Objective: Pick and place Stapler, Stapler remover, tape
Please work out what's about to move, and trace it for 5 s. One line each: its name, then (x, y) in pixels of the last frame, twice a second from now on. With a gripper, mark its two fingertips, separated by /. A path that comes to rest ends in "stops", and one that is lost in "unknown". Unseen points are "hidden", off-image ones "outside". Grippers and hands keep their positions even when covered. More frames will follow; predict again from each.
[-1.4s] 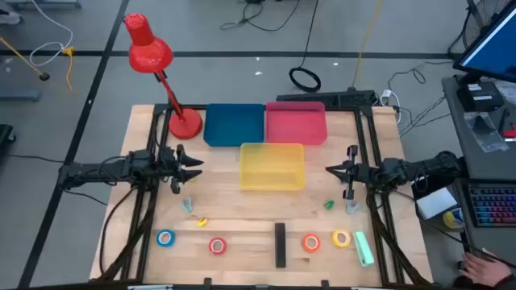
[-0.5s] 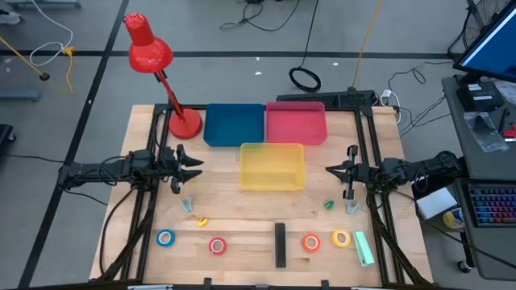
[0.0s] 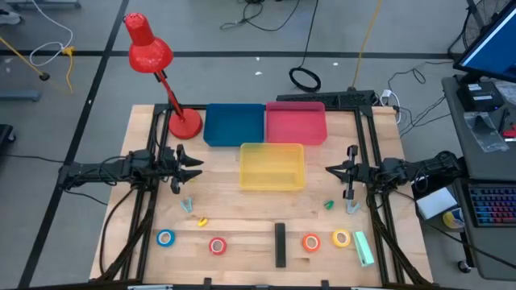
robot's left gripper: (204, 164)/(203, 172) (204, 163)/(203, 172) (204, 163)/(203, 172) (204, 163)/(203, 172) (204, 163)/(203, 171) (193, 159)/(188, 166) (199, 166)/(195, 172) (201, 168)/(197, 174) stops
robot's right gripper: (322, 172)/(322, 172) (322, 172)/(322, 172) (323, 172)/(323, 172) (326, 167)/(326, 167) (326, 167)/(326, 167) (326, 166)/(326, 166) (326, 168)/(326, 167) (293, 208)/(293, 207) (294, 236)/(294, 236) (300, 257)/(300, 257) (298, 258)/(298, 258)

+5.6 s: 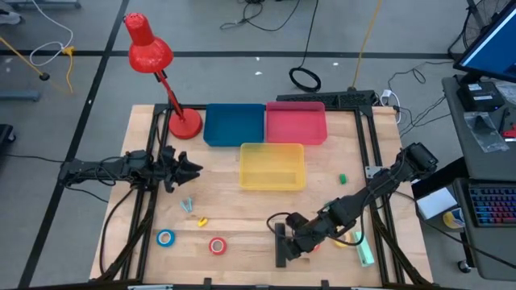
black stapler: (281, 245) (281, 245) (281, 245) (281, 245) (281, 245) hidden (281, 245) (281, 245) (280, 245) (275, 238) (264, 220)
robot's right gripper: (285, 257)/(291, 254) (279, 251)/(289, 248) (265, 242)/(273, 239) (263, 254)/(274, 250) (274, 249)/(287, 247) (274, 252)/(287, 249) (276, 249)/(289, 246) (274, 252)/(286, 251) (266, 254)/(278, 251) (267, 252)/(278, 250) (265, 247)/(272, 246)

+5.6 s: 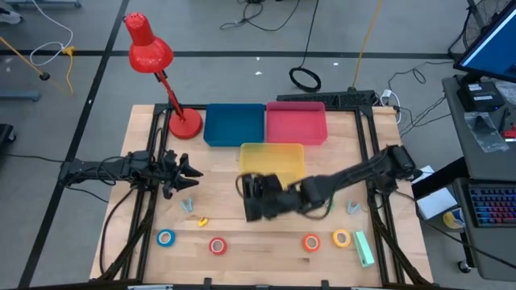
black stapler: (251, 198) (250, 159) (249, 119) (246, 110) (235, 122) (243, 155) (240, 168) (243, 175) stops
robot's left gripper: (203, 176)/(200, 183) (203, 165)/(202, 171) (200, 151)/(200, 156) (190, 136)/(190, 139) (193, 134)/(192, 138) (218, 136)/(219, 143) (239, 153)/(241, 162) (240, 157)/(241, 166) (247, 162)/(247, 176) (252, 162)/(252, 177) (253, 162)/(253, 173)
robot's right gripper: (249, 201)/(254, 199) (246, 153)/(251, 150) (251, 125)/(255, 122) (248, 116)/(251, 111) (238, 132)/(240, 127) (249, 162)/(250, 156) (255, 178)/(255, 172) (257, 184)/(258, 178) stops

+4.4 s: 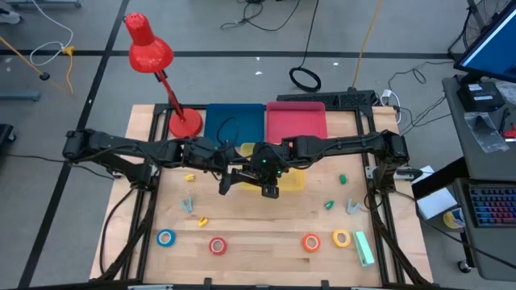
black stapler: (247, 176) (246, 176) (246, 176) (244, 178) (241, 170) (231, 127) (237, 115) (241, 113) (242, 117) (242, 121) (241, 124)
robot's left gripper: (251, 162)/(251, 177) (253, 162)/(253, 174) (252, 165)/(252, 172) (251, 166)/(251, 173) (242, 158)/(243, 165) (229, 117)/(233, 123) (236, 104)/(239, 110) (241, 104)/(244, 109) (244, 108)/(246, 113) (238, 114)/(240, 121) (234, 106)/(237, 114)
robot's right gripper: (258, 183)/(258, 176) (257, 183)/(258, 176) (256, 183)/(257, 176) (256, 184)/(256, 174) (259, 186)/(260, 172) (268, 176)/(269, 162) (276, 156)/(278, 142) (279, 147)/(282, 133) (279, 141)/(283, 128) stops

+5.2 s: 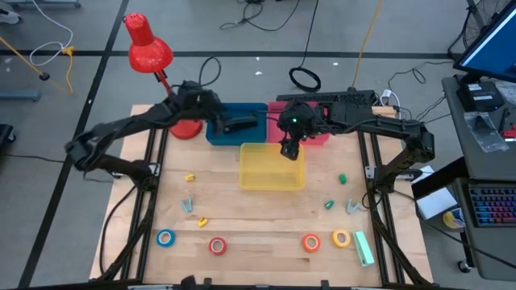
robot's left gripper: (229, 110)/(233, 117) (220, 144)/(221, 153) (220, 168)/(220, 176) (225, 168)/(225, 177) (236, 173)/(236, 181) (225, 169)/(225, 176) (208, 168)/(208, 174) stops
robot's right gripper: (280, 143)/(285, 131) (286, 173)/(292, 161) (324, 204)/(337, 196) (337, 224)/(346, 212) (337, 226)/(346, 214) (354, 233)/(366, 222) (358, 241)/(372, 234) (355, 244)/(369, 238) stops

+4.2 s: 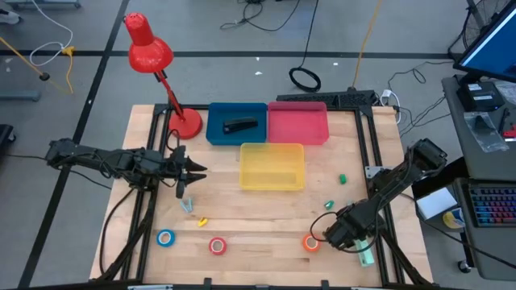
mint green stapler: (363, 248) (363, 249) (363, 250) (364, 251) (364, 251) (364, 251) (362, 250) (349, 240) (322, 216) (297, 187) (272, 157)
robot's left gripper: (207, 169)/(208, 175) (207, 170)/(208, 175) (207, 169)/(208, 175) (207, 168)/(208, 173) (207, 168)/(208, 173) (207, 168)/(208, 173) (207, 168)/(208, 174) (208, 167)/(208, 173) (209, 170)/(208, 177) (212, 161)/(212, 167) (228, 160)/(228, 166)
robot's right gripper: (357, 243)/(370, 237) (355, 245)/(368, 239) (358, 251)/(371, 246) (360, 257)/(374, 253) (364, 256)/(371, 254) (364, 257)/(371, 255) (366, 258)/(374, 256) (347, 245)/(354, 244) (320, 222)/(326, 220) (293, 187)/(297, 183) (274, 159)/(278, 156)

